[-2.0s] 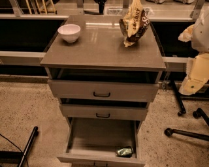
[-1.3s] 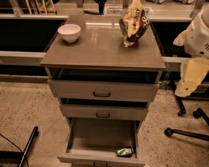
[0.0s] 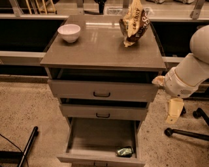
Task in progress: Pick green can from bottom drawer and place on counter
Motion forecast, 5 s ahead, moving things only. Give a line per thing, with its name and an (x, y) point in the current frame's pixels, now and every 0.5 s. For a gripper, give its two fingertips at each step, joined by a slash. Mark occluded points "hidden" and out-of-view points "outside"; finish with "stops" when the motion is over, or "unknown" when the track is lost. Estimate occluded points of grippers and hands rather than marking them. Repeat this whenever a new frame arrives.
robot gripper: (152, 82)/(167, 122) (147, 90)/(161, 128) (141, 98)/(155, 135) (136, 104)/(150, 139) (131, 107)/(146, 140) (128, 110)/(142, 141) (126, 115)/(140, 144) (126, 116)/(140, 145) (124, 119)/(138, 147) (123, 122)/(136, 149) (123, 124)/(136, 151)

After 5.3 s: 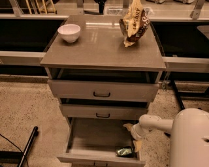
robot gripper: (123, 126)/(136, 152) (122, 128)/(134, 154) (121, 131)/(133, 157) (123, 133)/(133, 156) (124, 134)/(133, 155) (125, 137)/(133, 155) (124, 139)/(133, 157) (124, 141)/(133, 157) (125, 143)/(132, 157) (125, 144)/(130, 157) (123, 142)/(128, 155)

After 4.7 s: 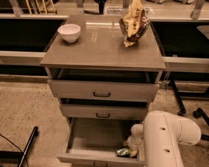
green can: (124, 151) (121, 148) (118, 145) (116, 141) (116, 137) (117, 133) (121, 124) (122, 121) (121, 122) (123, 112) (124, 99)
robot gripper: (124, 144)/(130, 157) (122, 141)/(127, 153) (119, 137)/(124, 150) (118, 133)/(123, 146) (118, 129)/(123, 143) (118, 126)/(123, 140) (122, 117)/(127, 131) (124, 113)/(129, 128) (123, 114)/(129, 129) (125, 105)/(130, 119) (125, 91)/(131, 106)

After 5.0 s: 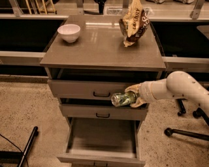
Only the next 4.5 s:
green can: (124, 99) (126, 88) (131, 75) (131, 67) (131, 61) (131, 57) (130, 48) (129, 45) (129, 45) (130, 47)
robot gripper: (125, 91)/(131, 106) (127, 79)/(134, 95) (132, 65)/(138, 83) (134, 58)/(138, 77) (134, 52)/(138, 71) (133, 48)/(138, 66) (132, 39)/(138, 56) (132, 36)/(137, 53) (132, 37)/(137, 53) (133, 39)/(137, 55)

